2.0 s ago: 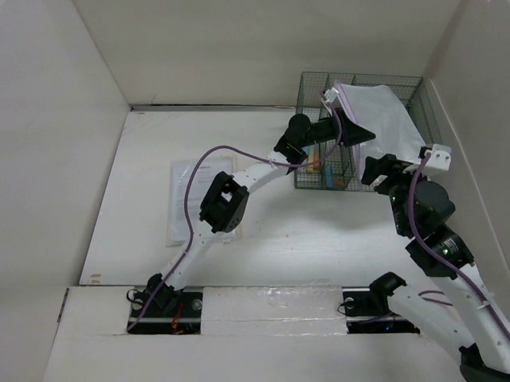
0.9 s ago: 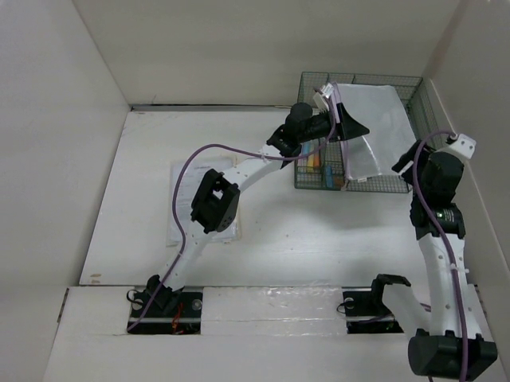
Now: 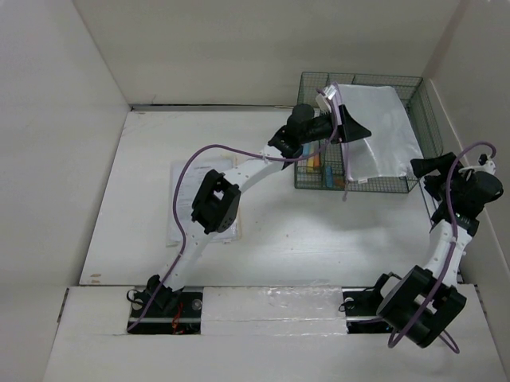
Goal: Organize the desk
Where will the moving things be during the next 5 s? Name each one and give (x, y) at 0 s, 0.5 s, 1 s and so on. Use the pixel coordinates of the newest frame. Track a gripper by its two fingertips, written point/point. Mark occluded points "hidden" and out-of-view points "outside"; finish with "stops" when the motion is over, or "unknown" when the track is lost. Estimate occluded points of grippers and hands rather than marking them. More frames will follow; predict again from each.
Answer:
clear pouch with purple zipper: (378, 132) (380, 133) (390, 125) (404, 104) (410, 105) (401, 120) (403, 122) stops
robot's left gripper: (359, 133)/(370, 132) (361, 135)/(372, 135) (362, 137)/(373, 137) (356, 136)/(372, 138) (335, 129)/(355, 131) (333, 125)/(354, 127) (324, 127)/(346, 130) (287, 117)/(308, 117) (217, 137)/(235, 128) (189, 172)/(202, 157) (207, 183)/(220, 174)
robot's right gripper: (413, 159)/(426, 173) (421, 157)/(421, 157) (431, 149)/(431, 149) (449, 122)/(449, 122) (442, 120)/(442, 120) (437, 134)/(437, 134) (443, 122)/(462, 137) (397, 115)/(398, 115) (249, 197)/(259, 190) (235, 200)/(245, 195) (235, 200)/(235, 200)

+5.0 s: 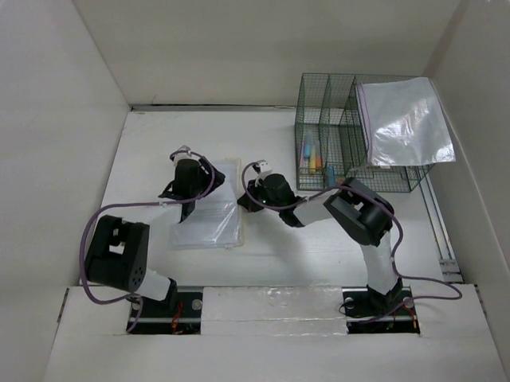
document pouch with beige zipper: (208, 205) (218, 209) (221, 210) (221, 209) (223, 214) (229, 213) (233, 211) (250, 192) (315, 132) (339, 92) (313, 106)
robot's left gripper: (211, 184)/(223, 175) (240, 178)/(252, 174) (244, 178)/(258, 175) (252, 178)/(254, 177) (255, 186)/(257, 186) (262, 180)/(264, 179) (261, 175)/(263, 174) (243, 157)/(259, 152) (232, 133)/(250, 128) (274, 130)/(277, 132) (289, 126)/(287, 126)
robot's right gripper: (238, 201)/(238, 201) (248, 206)/(248, 206) (250, 205)/(250, 205) (251, 203)/(251, 203) (250, 217)/(264, 211) (244, 228)/(254, 222) (250, 225)/(250, 225) (265, 206)/(265, 206) (335, 153)/(335, 153) (345, 127)/(345, 127) (330, 136)/(330, 136)

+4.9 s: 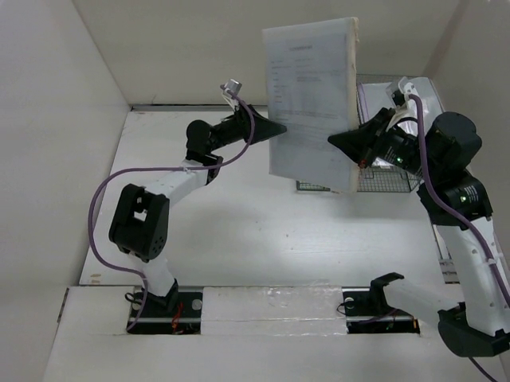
document pouch with beige zipper: (312, 105) (314, 115) (334, 99) (381, 87) (397, 91) (404, 100) (400, 106) (413, 97) (405, 99) (400, 109) (399, 111)
robot's left gripper: (287, 127)/(285, 127) (293, 125)/(291, 123) (322, 118)/(322, 120) (374, 105)/(376, 109) (391, 114)/(395, 117) (388, 124)/(394, 127) (368, 134)/(377, 136) (328, 94)/(338, 100) (326, 103)/(337, 108) (338, 127)/(354, 128) (344, 134)/(359, 134)
robot's right gripper: (330, 135)/(330, 135) (334, 141)/(334, 141) (357, 125)/(357, 125) (407, 102)/(407, 102) (418, 103)/(418, 103) (418, 113)/(418, 113) (420, 116)/(420, 116) (425, 109)/(425, 109) (418, 112)/(418, 112) (408, 116)/(421, 122) (431, 111)/(454, 121)

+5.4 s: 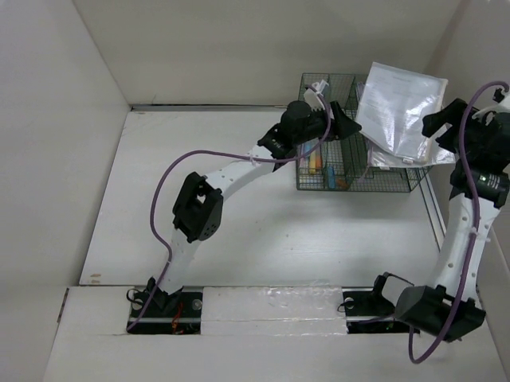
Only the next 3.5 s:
robot's left gripper: (347, 127)/(360, 127) (356, 126)/(365, 125) (365, 127)/(367, 127) (360, 141)/(362, 141) (360, 146)/(369, 146) (321, 131)/(346, 131) (275, 142)/(303, 141) (231, 160)/(259, 157)
robot's right gripper: (426, 116)/(449, 127) (387, 141)/(406, 146) (382, 146)/(402, 149) (381, 148)/(400, 151) (380, 149)/(399, 152) (378, 143)/(406, 145) (359, 146)/(385, 139) (305, 191)/(316, 168)

